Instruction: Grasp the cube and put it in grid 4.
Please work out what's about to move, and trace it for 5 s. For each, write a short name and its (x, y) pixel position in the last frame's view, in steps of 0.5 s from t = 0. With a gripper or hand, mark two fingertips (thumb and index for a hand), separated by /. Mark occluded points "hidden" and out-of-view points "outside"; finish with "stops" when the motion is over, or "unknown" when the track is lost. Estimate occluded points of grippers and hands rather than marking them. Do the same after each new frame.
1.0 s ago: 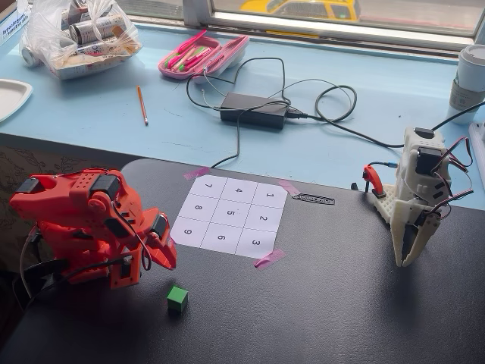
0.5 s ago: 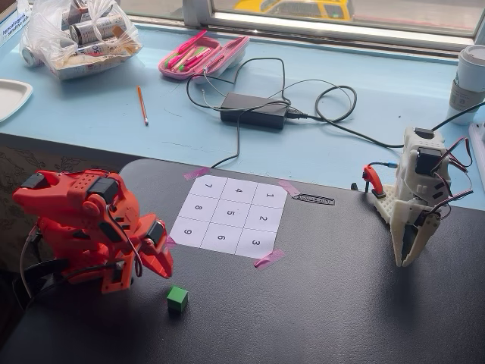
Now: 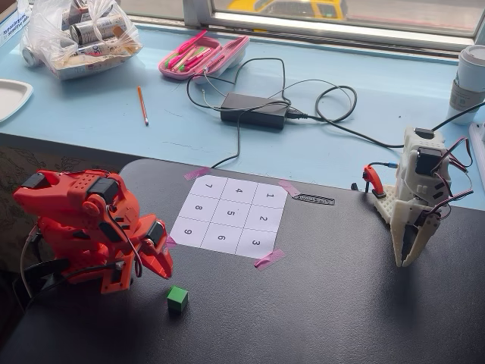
green cube: (177, 299) (177, 299) (177, 299) (177, 299) (177, 299) (177, 299) (177, 299) (177, 299) (176, 299) (189, 278) (213, 235)
black plastic gripper part: hidden (470, 226) (423, 256) (411, 243) (400, 229) (411, 229) (437, 239) (463, 248) (476, 274) (480, 290) (481, 288)
left gripper: (171, 276)/(167, 278) (171, 276)/(167, 278) (171, 276)/(167, 278) (179, 267)/(167, 270) (187, 258)/(167, 263) (191, 264)/(166, 266) (191, 281)/(166, 278) (192, 297)/(165, 290) (185, 303)/(166, 295) (194, 279)/(178, 275) (218, 235)/(202, 234)
human hand: outside (459, 206)/(448, 205) (410, 224)/(396, 223) (416, 212)/(401, 205) (422, 199)/(407, 188) outside outside outside (483, 221)/(476, 215) outside outside

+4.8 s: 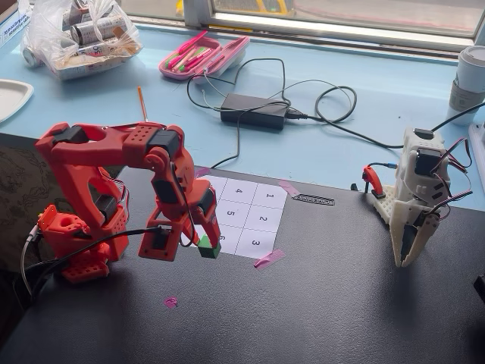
green cube: (209, 246) (218, 219) (227, 191) (233, 179) (237, 190) stops
black plastic gripper part: (481, 287) (481, 289) (481, 290) (480, 290) hidden hidden hidden hidden hidden (475, 246) (471, 254)
left gripper: (214, 246)/(198, 244) (224, 218)/(209, 218) (234, 190)/(220, 192) (242, 176)/(227, 179) (247, 182)/(228, 186) (247, 164)/(231, 167) (217, 185)/(209, 188) (186, 215)/(185, 219) (180, 238)/(178, 242) (174, 262)/(172, 265) (172, 271)/(169, 274)

